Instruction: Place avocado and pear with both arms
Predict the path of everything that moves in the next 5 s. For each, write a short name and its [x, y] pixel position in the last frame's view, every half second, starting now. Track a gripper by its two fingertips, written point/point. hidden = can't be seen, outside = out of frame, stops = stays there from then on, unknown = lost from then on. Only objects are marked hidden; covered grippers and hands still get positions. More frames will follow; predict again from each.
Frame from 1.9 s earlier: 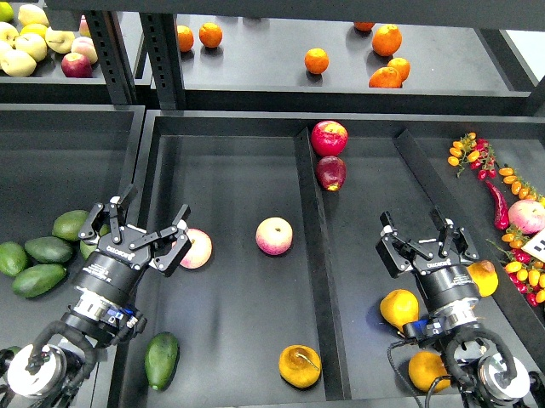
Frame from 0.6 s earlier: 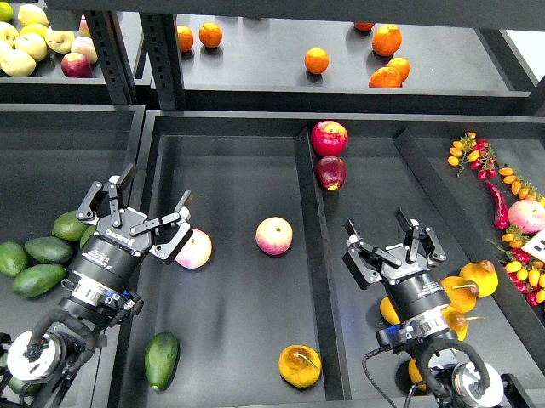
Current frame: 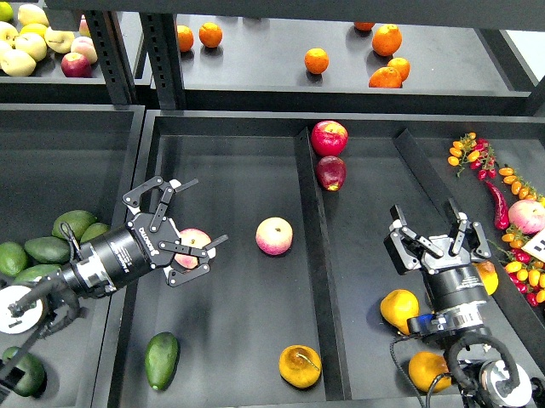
robot's left gripper: [204, 191]/[225, 245] [226, 237]/[206, 285] [219, 286]/[179, 315] [218, 335]/[171, 351] [196, 346]/[147, 356] [188, 347]/[140, 355] [185, 354]/[137, 362] [179, 357]/[131, 365] [182, 357]/[135, 365] [183, 359]/[141, 366] [181, 360]/[143, 366]
robot's right gripper: [446, 208]/[400, 210] [458, 195]/[411, 196] [459, 188]/[412, 189] [460, 188]/[413, 189] [462, 189]/[414, 190] [467, 188]/[419, 189] [471, 188]/[423, 188] stops

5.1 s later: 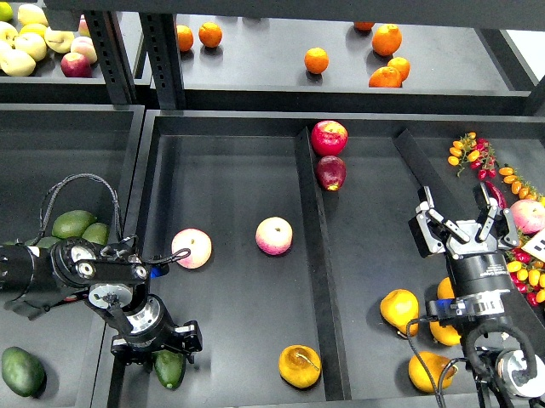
green avocado: [169, 361] [172, 360] [177, 356] [169, 331] [156, 300] [143, 271] [126, 267] [65, 256] [52, 278] [39, 300] [32, 327]
robot's left gripper: [180, 361]/[144, 367] [176, 360]/[155, 365] [178, 359]/[161, 363] [185, 349]/[171, 353] [178, 314]/[164, 319] [143, 274]/[129, 280] [95, 260]/[80, 267] [53, 255]/[38, 264] [34, 270]/[18, 279] [29, 307]/[12, 316] [31, 326]/[12, 336]
robot's right gripper: [473, 192]/[424, 192] [473, 192]/[425, 192] [474, 192]/[425, 192] [474, 192]/[425, 192] [466, 193]/[417, 194] [438, 195]/[391, 199] [437, 195]/[390, 200] [432, 175]/[385, 181] [400, 120]/[354, 128] [393, 121]/[347, 131] [393, 124]/[347, 134]

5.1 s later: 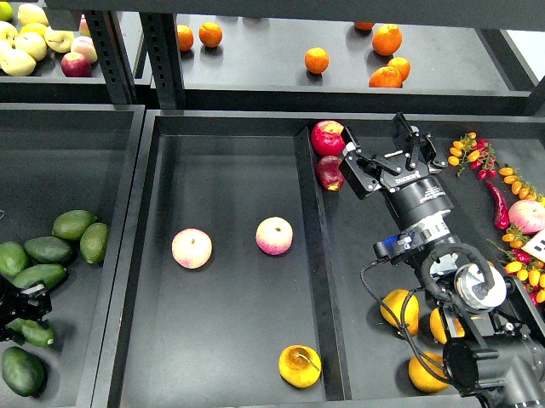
robot's left gripper: [30, 328]/[11, 339] [38, 332]/[12, 348] [44, 327]/[6, 351] [37, 253]/[4, 287] [44, 182]/[39, 226] [93, 185]/[113, 226] [114, 212]/[150, 240] [121, 201]/[163, 222] [118, 200]/[161, 221] [118, 193]/[162, 215] [118, 189]/[162, 211]
robot's right gripper: [393, 125]/[347, 134] [392, 127]/[346, 136] [390, 129]/[344, 138] [377, 138]/[332, 149] [354, 181]/[312, 195] [360, 214]/[324, 243] [355, 238]/[336, 284] [327, 283]/[326, 335] [320, 330]/[326, 382] [317, 339]/[323, 390] [309, 335]/[314, 385]

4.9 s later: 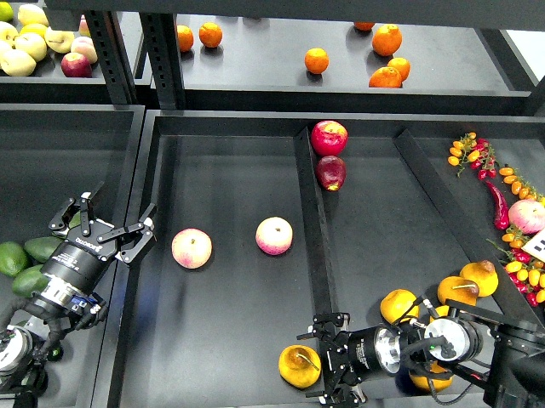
yellow pear: [300, 366] [300, 366] [300, 366] [300, 362] [297, 350] [293, 340] [290, 330] [343, 295] [389, 344] [388, 344] [381, 347]
robot's left gripper: [117, 189]/[162, 211] [119, 190]/[163, 213] [119, 192]/[163, 215] [118, 194]/[163, 216] [119, 194]/[163, 217] [119, 194]/[163, 217] [123, 198]/[167, 221] [122, 215]/[164, 237] [116, 225]/[158, 244] [116, 221]/[158, 240] [116, 219]/[158, 239]
robot's right gripper: [309, 336]/[314, 386] [305, 334]/[310, 383] [301, 335]/[305, 383] [298, 334]/[299, 363] [293, 340]/[293, 354] [288, 330]/[287, 342] [288, 290]/[286, 301] [345, 279]/[343, 291] [386, 326]/[383, 339] [389, 329]/[386, 343] [377, 332]/[374, 346]

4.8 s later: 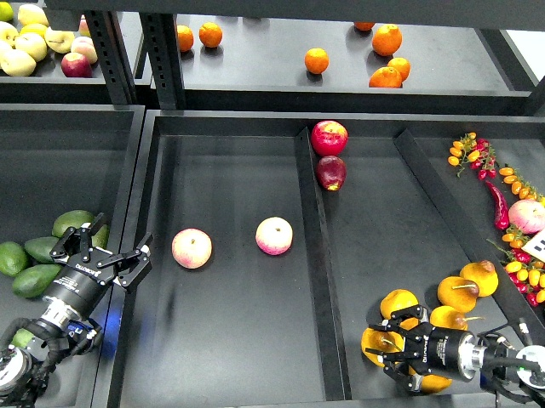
robot's left gripper: [116, 220]/[158, 239] [116, 220]/[158, 239] [116, 220]/[158, 239] [116, 218]/[158, 237] [120, 218]/[162, 238] [119, 222]/[161, 242] [117, 215]/[159, 235] [97, 223]/[140, 240] [89, 250]/[134, 266] [101, 214]/[146, 233] unknown
robot's right gripper: [379, 330]/[376, 344] [377, 334]/[373, 353] [376, 326]/[370, 357] [373, 257]/[353, 296] [351, 181]/[318, 211] [370, 167]/[332, 189] [395, 147]/[350, 163] [410, 198]/[363, 210] [405, 247]/[359, 256] [392, 233]/[348, 239] unknown

